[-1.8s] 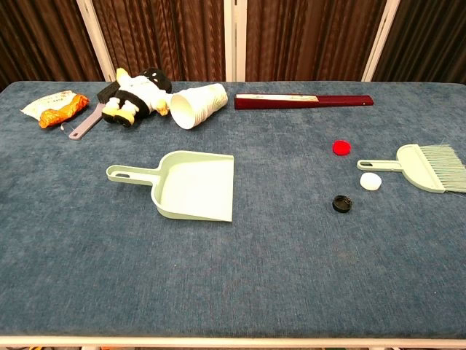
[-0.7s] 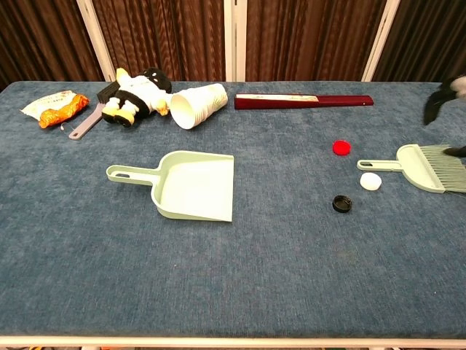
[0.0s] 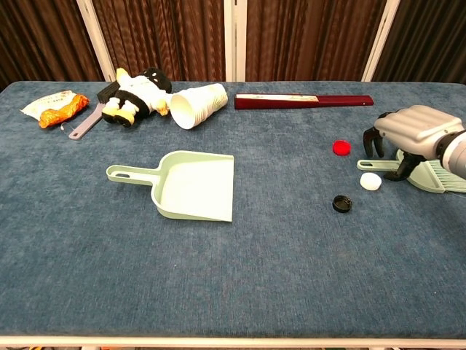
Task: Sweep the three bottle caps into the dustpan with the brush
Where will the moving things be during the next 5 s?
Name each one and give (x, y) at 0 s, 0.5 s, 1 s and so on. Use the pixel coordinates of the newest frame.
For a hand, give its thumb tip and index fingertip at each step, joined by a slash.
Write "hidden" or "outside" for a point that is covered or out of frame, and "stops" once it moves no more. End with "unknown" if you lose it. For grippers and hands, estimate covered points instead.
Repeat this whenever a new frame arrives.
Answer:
pale green dustpan: (186, 184) (186, 184) (186, 184) (186, 184) (186, 184) (186, 184) (186, 184) (189, 182) (190, 168) (202, 172) (212, 176)
pale green hand brush: (424, 168) (424, 168) (424, 168) (434, 140) (455, 77) (454, 74) (450, 63) (451, 69) (449, 90) (417, 128) (383, 158)
left robot hand: outside outside outside outside (49, 174)/(66, 139) (110, 187)/(122, 164) (130, 182)/(139, 164) (132, 180)/(139, 161) (134, 168)/(138, 149) (147, 170)/(151, 152) (158, 173)/(162, 155)
right robot hand: (385, 176)/(369, 156) (379, 174)/(366, 157) (378, 174)/(366, 160) (392, 136)/(382, 119) (423, 60)/(427, 42) (432, 66)/(436, 50) (447, 69)/(449, 50) (447, 75)/(446, 55) (436, 83)/(430, 63) (399, 111)/(395, 93) (362, 132)/(360, 116)

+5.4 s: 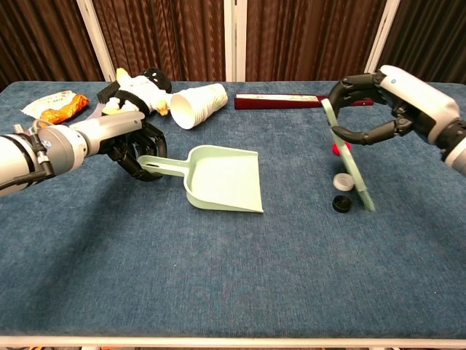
pale green dustpan: (215, 177) (226, 183) (240, 187) (238, 190) (239, 194) (241, 192) (239, 180) (240, 167) (241, 166) (244, 168) (245, 171)
pale green hand brush: (349, 158) (304, 153) (273, 145) (306, 149) (316, 166) (287, 165) (293, 129) (357, 93) (351, 115) (322, 134) (287, 141)
red bottle cap: (341, 147) (341, 147) (341, 147) (341, 147) (341, 147) (341, 147) (341, 147) (341, 147) (339, 148) (316, 155) (294, 163)
white bottle cap: (344, 182) (291, 185) (237, 189) (229, 190) (230, 193) (231, 191) (229, 180) (229, 167) (230, 167) (232, 168) (234, 172)
black bottle cap: (342, 203) (311, 208) (300, 214) (302, 214) (302, 214) (294, 209) (286, 191) (292, 175) stops
left robot hand: (159, 176)/(163, 157) (171, 183)/(173, 165) (184, 187)/(186, 168) (183, 188)/(186, 169) (184, 191)/(187, 172) (185, 190)/(188, 171) (186, 181)/(187, 163) (188, 171)/(188, 153) (191, 172)/(189, 154) (193, 174)/(191, 156) (193, 178)/(192, 160)
right robot hand: (333, 129)/(332, 112) (290, 120)/(292, 102) (260, 110)/(262, 92) (297, 111)/(297, 89) (305, 131)/(305, 110) (273, 132)/(275, 113) (283, 92)/(286, 73) (348, 57)/(350, 39) (336, 81)/(337, 64) (307, 100)/(305, 83) (268, 107)/(265, 88)

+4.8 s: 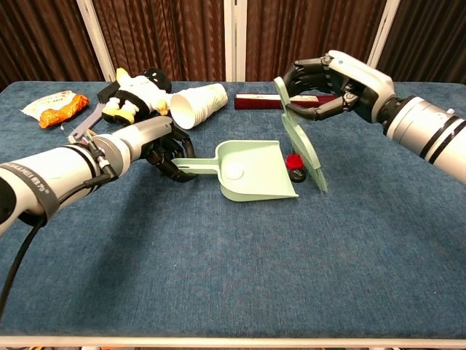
pale green dustpan: (245, 170) (245, 173) (244, 174) (245, 175) (244, 177) (245, 178) (245, 178) (242, 179) stops
pale green hand brush: (302, 141) (270, 142) (309, 125) (284, 149) (286, 142) (281, 145) (269, 140) (310, 126) (385, 132) (381, 159) (378, 161)
red bottle cap: (294, 162) (294, 163) (294, 163) hidden (269, 170) (268, 170) (260, 170) (257, 170) stops
black bottle cap: (296, 174) (288, 174) (288, 178) (288, 179) (279, 182) (273, 183) (266, 183) stops
left robot hand: (194, 176)/(191, 158) (193, 181)/(192, 161) (191, 179)/(192, 160) (191, 181)/(193, 160) (191, 180)/(192, 160) (194, 178)/(193, 158) (193, 176)/(192, 157) (187, 176)/(189, 149) (182, 176)/(191, 126) (136, 138)/(144, 79) outside
right robot hand: (288, 106)/(285, 87) (245, 108)/(242, 90) (291, 94)/(290, 77) (258, 116)/(257, 100) (263, 105)/(262, 88) (256, 111)/(255, 94) (239, 107)/(239, 90) (278, 98)/(276, 81) (339, 128)/(332, 112) (350, 151)/(325, 126) (433, 52)/(427, 33)

